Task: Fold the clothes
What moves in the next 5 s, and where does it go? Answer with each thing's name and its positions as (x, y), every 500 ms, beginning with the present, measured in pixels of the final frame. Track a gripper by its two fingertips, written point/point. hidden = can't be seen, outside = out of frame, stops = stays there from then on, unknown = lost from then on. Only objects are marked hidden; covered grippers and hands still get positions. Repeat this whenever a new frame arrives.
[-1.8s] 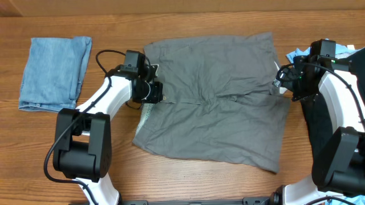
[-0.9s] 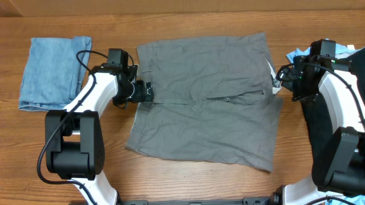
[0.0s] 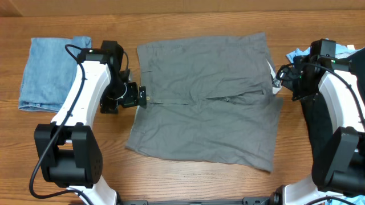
robot's left gripper: (118, 113)/(145, 108) (110, 133)/(140, 127) (120, 139)/(146, 132) (120, 138)/(146, 131) (120, 140)/(146, 132) (123, 149)/(143, 141) (121, 150)/(139, 139) (127, 154)/(145, 144) (136, 147)/(137, 147) (136, 141)/(136, 141) (132, 145)/(132, 145)
robot's right gripper: (273, 82)/(297, 95) (271, 102)/(273, 103) (268, 139)/(278, 148) (260, 145)/(277, 170) (259, 153)/(269, 173) (264, 158)/(264, 158) (264, 157)/(264, 157) (263, 156)/(263, 156) (262, 157)/(262, 157) (271, 143)/(271, 144) (275, 144)/(275, 144)

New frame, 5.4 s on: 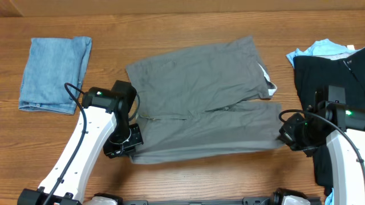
grey shorts: (204, 102) (205, 106) (205, 95) (205, 87) (204, 84) (202, 83) (201, 81) (201, 81) (201, 81) (200, 83) (198, 88)
robot's left gripper: (130, 156)/(130, 156) (136, 158)/(136, 158) (128, 124)/(128, 124) (125, 101)/(125, 101) (127, 89)/(127, 89) (124, 80)/(124, 80) (124, 73)/(125, 73) (104, 64)/(132, 58) (136, 77)/(136, 77) (154, 91)/(154, 91) (149, 104)/(149, 104)
robot's right gripper: (283, 140)/(283, 140) (290, 137)/(290, 137) (284, 112)/(284, 112) (282, 80)/(282, 80) (277, 59)/(277, 59) (262, 56)/(262, 56) (257, 54)/(257, 54) (243, 39)/(267, 47) (251, 64)/(251, 64) (244, 91)/(244, 91) (243, 112)/(243, 112)

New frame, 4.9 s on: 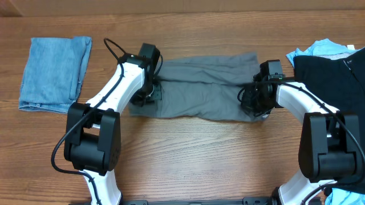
robot's left gripper: (149, 102)/(149, 102) (149, 97)/(149, 97) (147, 103)/(147, 103) (146, 106)/(146, 106) (146, 108)/(146, 108) (146, 106)/(146, 106) (153, 70)/(153, 70) (155, 75)/(156, 75) (157, 71)/(157, 71) (154, 60)/(155, 60) (137, 43)/(142, 43)
robot's right gripper: (244, 107)/(244, 107) (241, 118)/(241, 118) (233, 92)/(233, 92) (195, 89)/(195, 89) (200, 73)/(200, 73) (210, 62)/(210, 62) (221, 86)/(221, 86) (232, 66)/(232, 66) (240, 63)/(240, 63) (238, 77)/(238, 77) (238, 86)/(238, 86)

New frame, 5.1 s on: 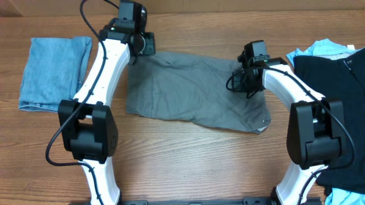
robot's left gripper: (144, 48)/(149, 48) (159, 77)/(169, 76) (157, 72)/(170, 71) (158, 50)/(164, 49) (149, 62)/(156, 61) (142, 41)/(152, 40) (174, 72)/(174, 72) (185, 101)/(185, 101) (185, 111)/(185, 111) (184, 111)/(184, 111) (181, 112)/(181, 112)
robot's right gripper: (238, 87)/(238, 87) (241, 87)/(241, 87) (255, 105)/(255, 105) (255, 73)/(255, 73) (250, 73)/(250, 73) (253, 69)/(253, 69) (228, 93)/(228, 93) (221, 108)/(221, 108) (225, 121)/(225, 121) (240, 124)/(240, 124) (253, 122)/(253, 122)

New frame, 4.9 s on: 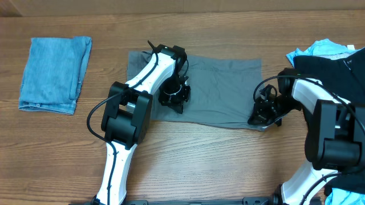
robot's left gripper: (181, 112)/(181, 112) (180, 111)/(180, 111) (177, 77)/(182, 77) (188, 60)/(188, 60) (189, 68)/(189, 68) (194, 54)/(194, 54) (190, 61)/(190, 61) (193, 57)/(195, 57) (132, 43)/(153, 33) (101, 74)/(122, 58) (110, 98)/(132, 86)
robot's right gripper: (250, 123)/(251, 123) (255, 117)/(255, 117) (231, 88)/(231, 88) (210, 101)/(210, 101) (212, 113)/(212, 113) (211, 115)/(211, 115) (202, 99)/(202, 99) (194, 113)/(194, 113) (193, 91)/(193, 91) (196, 99)/(196, 99) (193, 84)/(193, 84)

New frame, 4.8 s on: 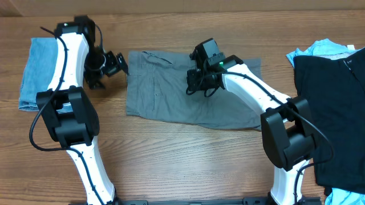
grey shorts: (197, 91) (197, 91) (197, 91) (197, 91) (197, 91) (197, 91) (197, 91) (197, 91) (191, 90) (172, 86) (173, 88)
robot's left gripper: (106, 88)/(128, 74) (115, 99)/(138, 88) (123, 99)/(147, 90) (124, 99)/(147, 90) (124, 98)/(148, 90) (126, 99)/(150, 92) (125, 95)/(148, 88) (136, 94)/(154, 88) (140, 88)/(140, 88) (115, 71)/(117, 71) (126, 74)/(128, 74)
robot's right gripper: (190, 85)/(190, 85) (193, 87)/(193, 87) (194, 66)/(194, 66) (196, 70)/(196, 70) (201, 56)/(201, 56) (200, 65)/(200, 65) (202, 80)/(202, 80) (202, 87)/(202, 87) (197, 88)/(197, 88) (197, 85)/(197, 85) (221, 82)/(221, 82)

